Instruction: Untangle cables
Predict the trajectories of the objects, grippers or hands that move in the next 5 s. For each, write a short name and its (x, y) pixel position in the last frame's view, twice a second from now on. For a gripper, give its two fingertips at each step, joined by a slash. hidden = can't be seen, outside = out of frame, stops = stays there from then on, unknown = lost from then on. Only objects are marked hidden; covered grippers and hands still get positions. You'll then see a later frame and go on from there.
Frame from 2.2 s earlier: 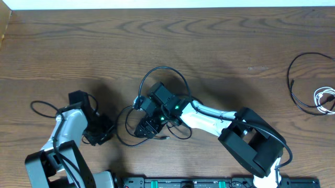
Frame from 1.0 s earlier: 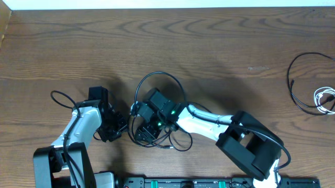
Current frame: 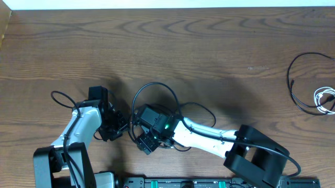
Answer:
long black cable: (169, 126) (169, 126) (169, 126) (171, 126) (173, 124) (175, 122) (175, 121) (175, 121) (175, 121) (174, 121) (171, 120)
robot's left gripper: (122, 133)/(128, 129) (125, 135)/(131, 130) (127, 129)/(128, 129) (133, 131)/(134, 131) (135, 132)/(136, 131) (137, 131)/(138, 130) (138, 130)/(139, 129) (137, 127)/(137, 126) (137, 124)/(138, 123) (127, 118)/(128, 117) (119, 115)/(119, 114)
robot's right gripper: (139, 146)/(152, 135) (141, 140)/(152, 132) (135, 141)/(147, 133) (134, 141)/(145, 134) (137, 138)/(146, 132) (138, 134)/(148, 128) (139, 134)/(148, 126) (134, 137)/(145, 127) (139, 137)/(146, 130) (136, 146)/(142, 137) (134, 149)/(141, 138)

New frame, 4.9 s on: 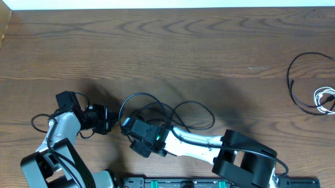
long black cable: (171, 121) (174, 117) (177, 112) (182, 105) (193, 92) (195, 97) (195, 98) (195, 97) (206, 92) (233, 85) (259, 77)
robot's left gripper: (120, 114)/(120, 113) (115, 124)/(116, 112) (109, 132)/(112, 109) (103, 133)/(107, 110) stops
robot's right gripper: (135, 148)/(142, 137) (134, 148)/(137, 142) (137, 142)/(137, 142) (160, 121)/(160, 121) (187, 85)/(187, 85) (188, 107)/(189, 105) (184, 116)/(188, 103) (185, 118)/(188, 104) (185, 114)/(185, 114) (208, 80)/(208, 80) (256, 64)/(256, 64)

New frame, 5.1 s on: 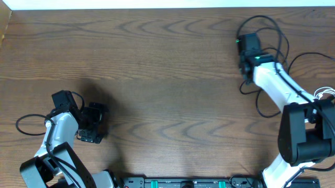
robot's right gripper: (258, 66)/(263, 64) (246, 70)/(271, 65) (228, 70)/(250, 65) (226, 70)/(248, 65) (226, 70)/(248, 65) (226, 70)/(248, 65) (226, 70)/(248, 65) (226, 70)/(248, 65) (232, 60)/(257, 55) (252, 48)/(287, 39) (268, 64)/(311, 53)

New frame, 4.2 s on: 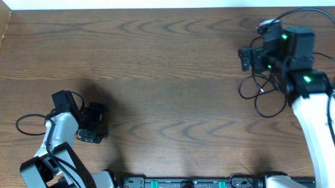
robot's right gripper: (240, 51)/(269, 44) (260, 52)/(299, 41) (265, 75)/(305, 65) (255, 125)/(288, 117) (260, 133)/(296, 124) (262, 151)/(299, 143) (258, 144)/(294, 136) (263, 107)/(301, 102) (273, 102)/(316, 98) (265, 98)/(304, 95) (256, 100)/(289, 97)

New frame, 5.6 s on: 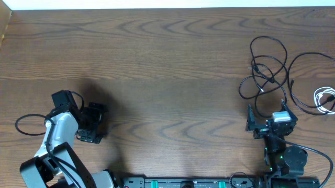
robot's left gripper: (102, 134)/(106, 111) (102, 134)/(106, 111) (102, 134)/(106, 111) (102, 134)/(106, 111) (102, 134)/(106, 111) (102, 134)/(106, 111) (94, 126)/(99, 103) (83, 116)/(88, 93) (99, 116)/(109, 95) (105, 139)/(118, 118) (108, 135)/(120, 117)
robot's right gripper: (250, 106)/(280, 103) (250, 106)/(280, 103) (251, 105)/(281, 103) (258, 104)/(288, 106) stops

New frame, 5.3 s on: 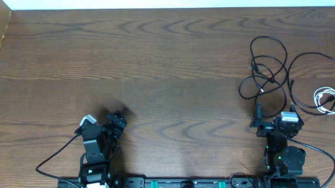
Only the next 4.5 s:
robot's left gripper: (107, 126)/(118, 110) (99, 96)/(112, 91) (96, 94)/(113, 93) (100, 102)/(120, 99) (99, 106)/(124, 105) (96, 105)/(123, 106) stops

